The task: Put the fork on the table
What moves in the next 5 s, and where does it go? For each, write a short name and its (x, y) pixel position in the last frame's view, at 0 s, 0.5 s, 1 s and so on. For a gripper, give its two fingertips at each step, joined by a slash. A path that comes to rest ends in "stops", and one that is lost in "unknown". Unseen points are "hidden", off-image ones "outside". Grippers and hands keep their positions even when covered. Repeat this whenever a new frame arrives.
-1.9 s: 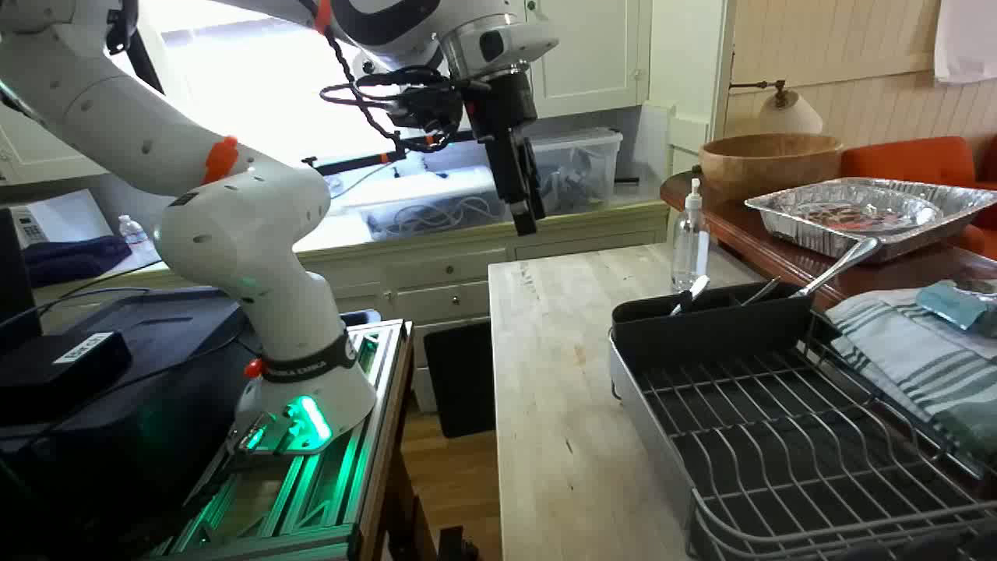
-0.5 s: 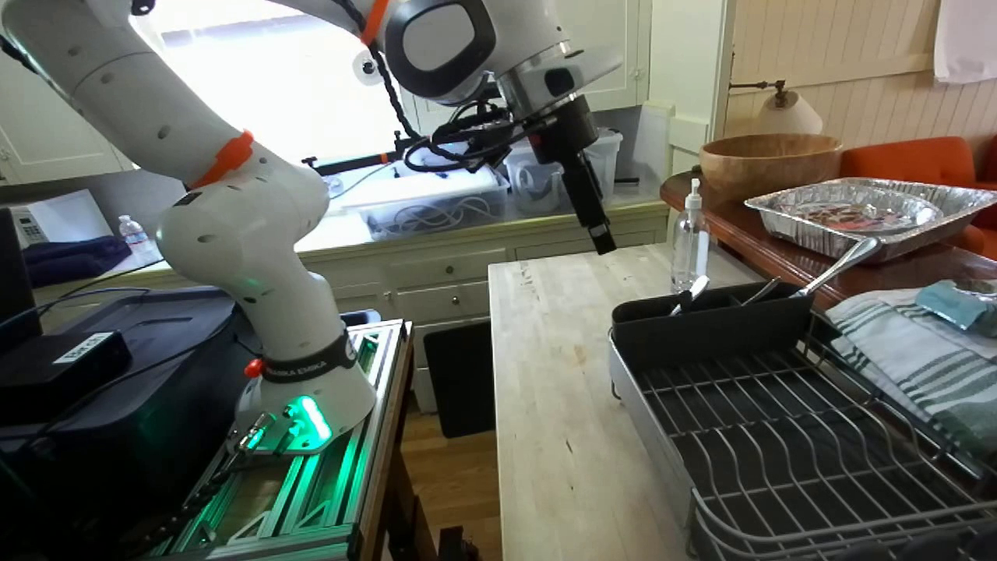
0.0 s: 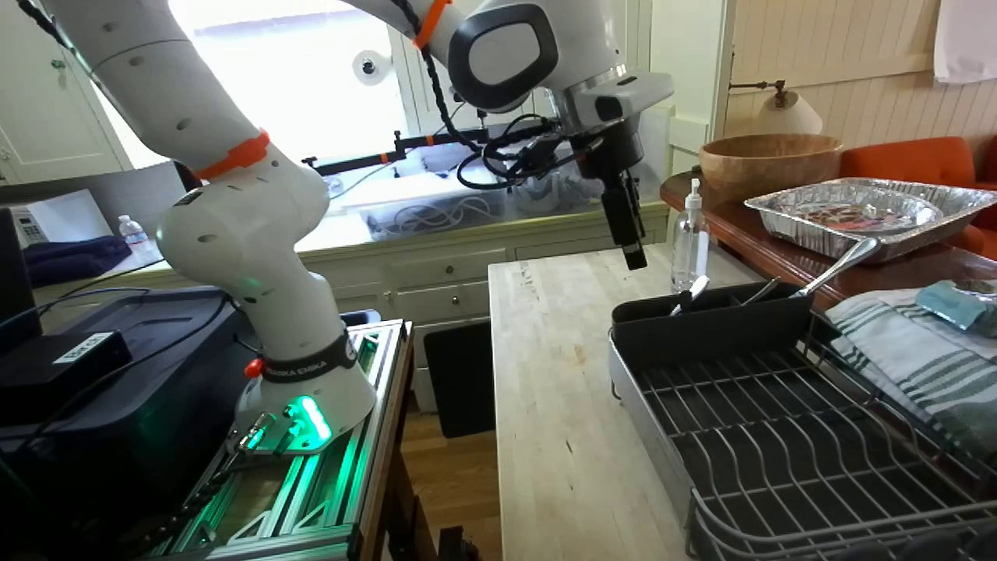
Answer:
gripper: (639, 268)/(637, 241) (645, 270)/(662, 243) (660, 272)/(686, 247) (674, 283)/(702, 259) (680, 289)/(708, 266) (689, 293)/(708, 277) (687, 298)/(703, 284) (697, 290)/(702, 286) stops

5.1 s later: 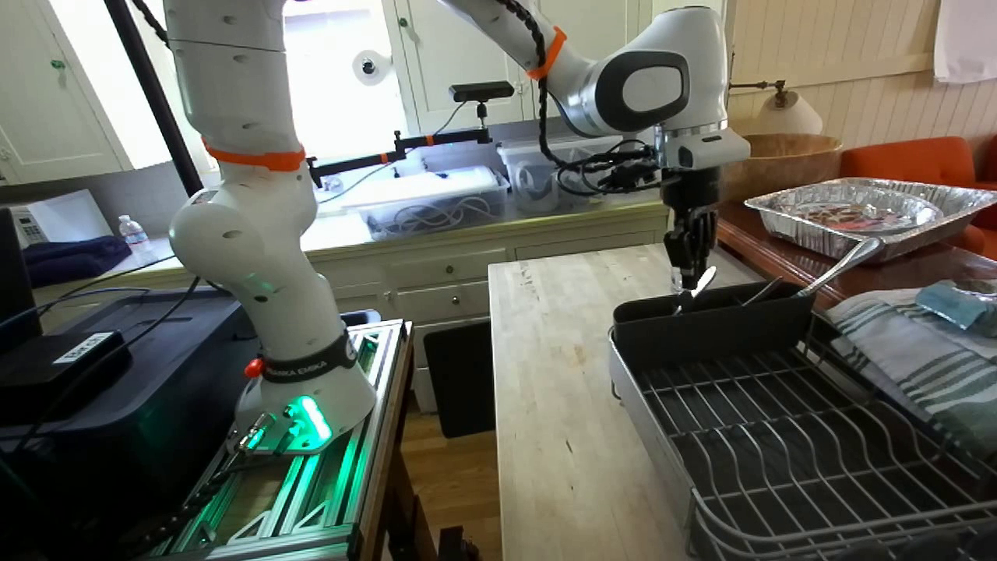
silver fork: (682, 305) (682, 305) (682, 306) (681, 307) (681, 309) (682, 292) (684, 275) (684, 238) hidden hidden hidden
gripper: (692, 289)/(699, 282) (682, 296)/(700, 277) (694, 291)/(714, 269) (710, 292)/(718, 282) (717, 292)/(720, 289) (725, 277)/(727, 275) (724, 241)/(725, 240) (714, 182)/(715, 180) (691, 156)/(692, 155) (687, 160)/(687, 159) (686, 163)/(686, 161)

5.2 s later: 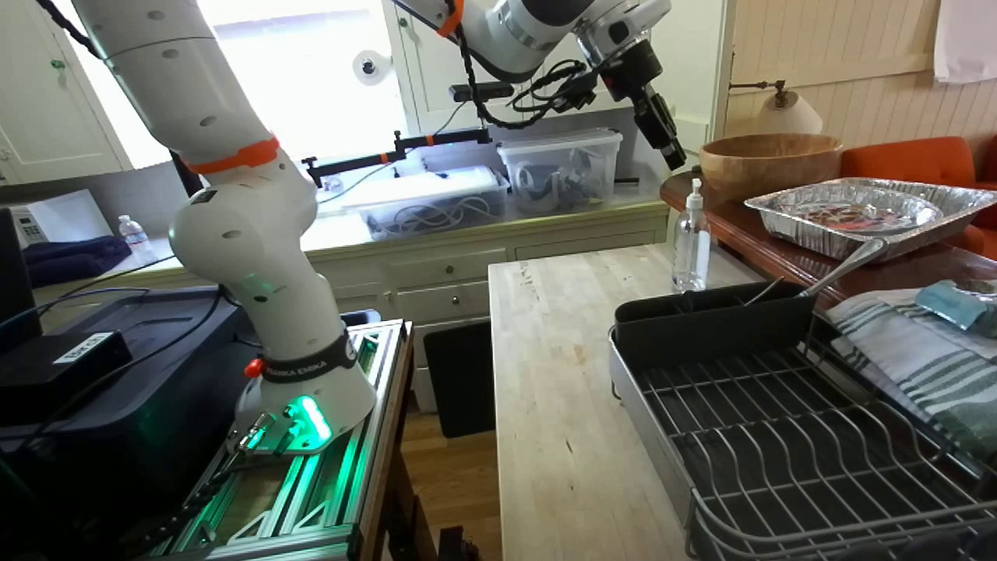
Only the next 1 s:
gripper: (681, 166)/(682, 162) (661, 173)/(665, 159) (637, 181)/(640, 170)

